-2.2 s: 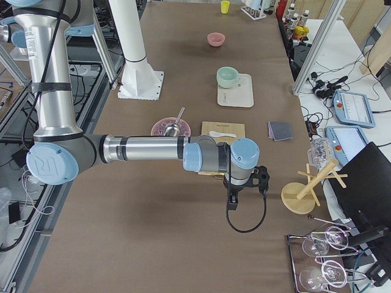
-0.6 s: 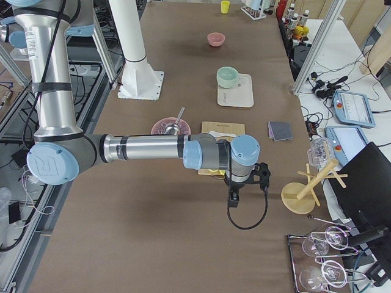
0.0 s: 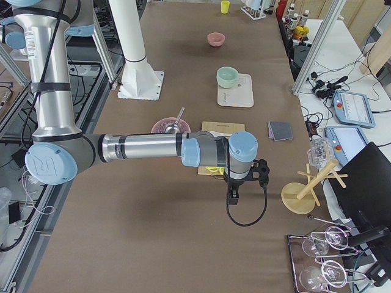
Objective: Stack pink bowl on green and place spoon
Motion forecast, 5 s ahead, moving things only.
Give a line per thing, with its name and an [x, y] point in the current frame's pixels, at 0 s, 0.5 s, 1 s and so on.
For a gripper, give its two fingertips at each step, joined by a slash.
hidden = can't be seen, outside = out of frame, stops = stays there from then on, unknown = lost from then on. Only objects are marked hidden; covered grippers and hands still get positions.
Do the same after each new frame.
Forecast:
robot's left gripper: outside outside outside outside outside outside outside outside outside outside [227, 10]/[229, 15]

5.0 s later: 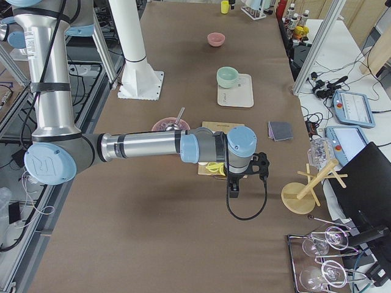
small pink bowl: [216, 39] [216, 39] [216, 39] [214, 39] [212, 40] [216, 30] [222, 27] [227, 26] stops
robot's left gripper: [227, 9]/[229, 13] [219, 34]/[221, 38] [215, 36]/[216, 40] [211, 36]/[212, 40] [209, 39]/[209, 39] [211, 28]/[212, 28] [219, 25]/[220, 25] [222, 24]/[223, 25] stops
robot's right gripper: [231, 171]/[232, 193] [231, 170]/[232, 192] [232, 169]/[232, 191] [232, 168]/[233, 190] [232, 168]/[233, 190] [235, 161]/[236, 182] [241, 125]/[242, 141] [236, 123]/[237, 137] [229, 129]/[230, 141] [226, 131]/[228, 141] [227, 135]/[227, 137]

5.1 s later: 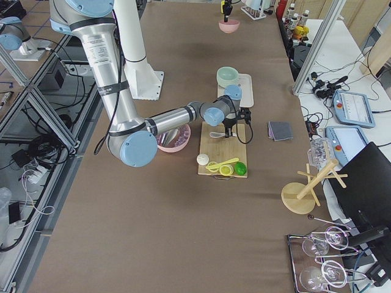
small pink bowl: [229, 26] [230, 33] [230, 49] [230, 62] [228, 67] [227, 70] stops
white spoon: [222, 134] [227, 128] [230, 121] [233, 116] [233, 116] [233, 115] [234, 104] [235, 90] [234, 75] [229, 61] [233, 64]
robot's left gripper: [223, 25]/[224, 25] [229, 28]/[229, 28] [225, 49]/[225, 50] [225, 61]/[225, 61] [223, 65]/[223, 65] [222, 67]/[222, 67] [222, 67]/[223, 68] [226, 57]/[232, 59] [237, 21]/[243, 22] [232, 4]/[234, 7] [229, 4]/[230, 7]
robot's right gripper: [227, 135]/[227, 137] [234, 126]/[235, 128] [239, 118]/[239, 121] [239, 116]/[239, 118] [239, 115]/[239, 118] [239, 115]/[239, 118] [239, 115]/[239, 118] [241, 106]/[241, 109] [238, 72]/[238, 75] [234, 61]/[233, 64] [238, 64]/[238, 67]

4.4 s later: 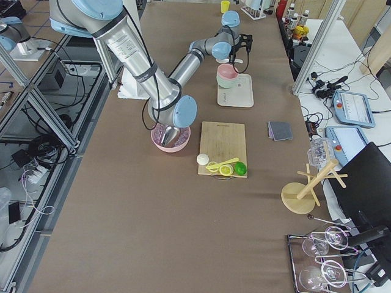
white spoon: [229, 60] [232, 64] [234, 68] [234, 73] stops
robot's left gripper: [233, 5]/[235, 8] [229, 4]/[231, 7] [228, 4]/[230, 7] [228, 4]/[230, 7] [228, 3]/[230, 7] outside/[229, 0] outside outside/[222, 0] stops
robot's right gripper: [233, 62]/[233, 64] [238, 64]/[238, 66] [239, 66]/[239, 68] [238, 63]/[238, 70] [236, 57]/[235, 70] [239, 86]/[242, 98] [246, 133]/[252, 149] [243, 179]/[247, 201] [229, 194]/[231, 217] [223, 201]/[224, 224] [229, 193]/[230, 216]

